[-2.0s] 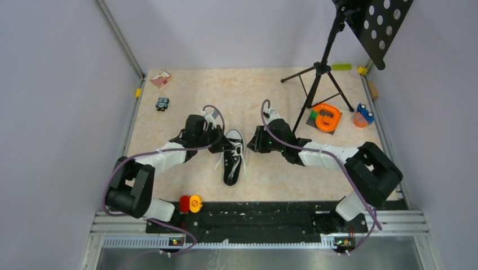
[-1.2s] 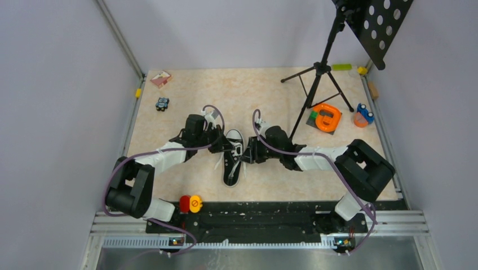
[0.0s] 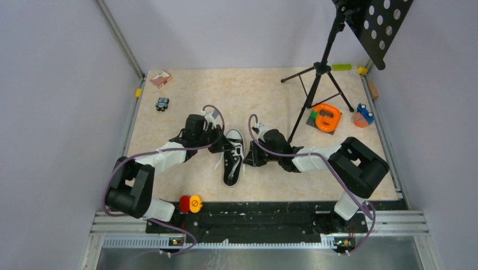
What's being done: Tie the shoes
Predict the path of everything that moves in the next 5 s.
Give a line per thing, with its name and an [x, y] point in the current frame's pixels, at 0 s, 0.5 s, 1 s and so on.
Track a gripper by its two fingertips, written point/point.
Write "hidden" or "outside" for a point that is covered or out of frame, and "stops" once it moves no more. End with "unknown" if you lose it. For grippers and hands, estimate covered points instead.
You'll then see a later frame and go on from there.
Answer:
robot's right gripper: [243, 161]/[244, 161] [240, 159]/[240, 159] [242, 156]/[242, 156] [241, 150]/[241, 150] [239, 146]/[239, 146] [240, 150]/[240, 150] stops

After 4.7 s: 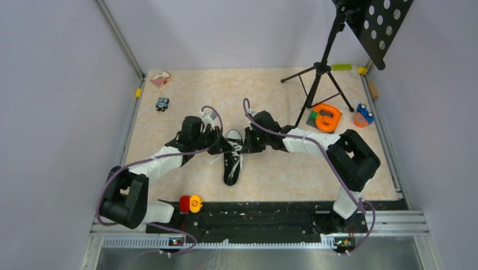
robot's right gripper: [242, 152]/[242, 152] [240, 150]/[240, 150] [240, 148]/[240, 148] [240, 150]/[242, 150] [240, 147]/[244, 147] [248, 145]/[251, 145] [246, 144]/[249, 145] [242, 141]/[247, 142] [240, 146]/[245, 147] [245, 149]/[245, 149] [251, 146]/[251, 146]

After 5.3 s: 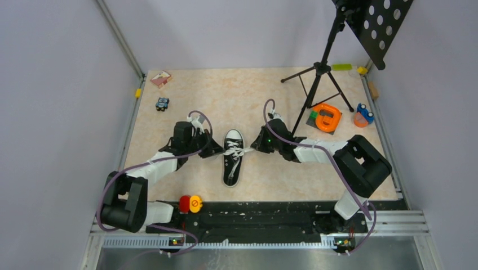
robot's left gripper: [225, 150]/[225, 150] [225, 153]/[225, 153] [225, 152]/[225, 152] [225, 157]/[225, 157] [224, 158]/[224, 158] stops
robot's right gripper: [252, 145]/[252, 145] [249, 145]/[249, 145] [247, 145]/[247, 145] [244, 147]/[244, 147] [246, 147]/[246, 147] [248, 147]/[248, 147] [248, 147]/[248, 147] [247, 148]/[252, 148] [238, 144]/[247, 148] [232, 152]/[240, 157] [232, 154]/[237, 158]

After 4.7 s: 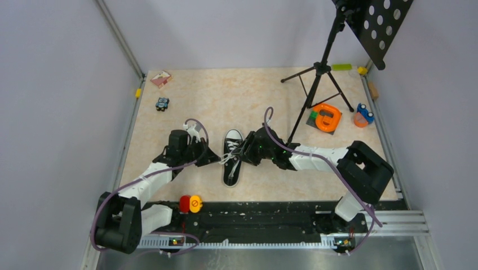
robot's right gripper: [233, 153]/[239, 158] [232, 155]/[236, 159] [236, 159]/[236, 159] [233, 164]/[233, 164] [234, 168]/[234, 168] [234, 168]/[239, 170] [243, 145]/[248, 147] [237, 144]/[243, 147] [237, 148]/[238, 148] [243, 146]/[243, 146] [249, 148]/[249, 148]

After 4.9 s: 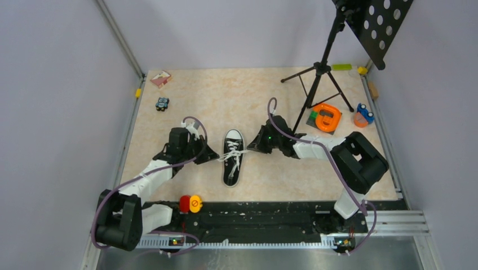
robot's right gripper: [248, 147]/[248, 147] [252, 147]/[252, 147] [252, 149]/[252, 149] [246, 143]/[255, 148] [237, 154]/[243, 157] [234, 157]/[239, 159] [236, 160]/[236, 160] [240, 169]/[240, 169] [241, 171]/[241, 171] [242, 170]/[249, 170] [232, 140]/[239, 139]

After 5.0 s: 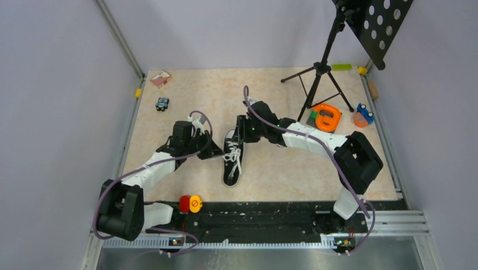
robot's right gripper: [232, 140]/[239, 140] [237, 149]/[241, 149] [235, 147]/[240, 148] [235, 149]/[239, 150] [234, 149]/[238, 150] [234, 151]/[237, 151] [236, 148]/[236, 148] [242, 150]/[242, 150] [246, 148]/[246, 148] stops

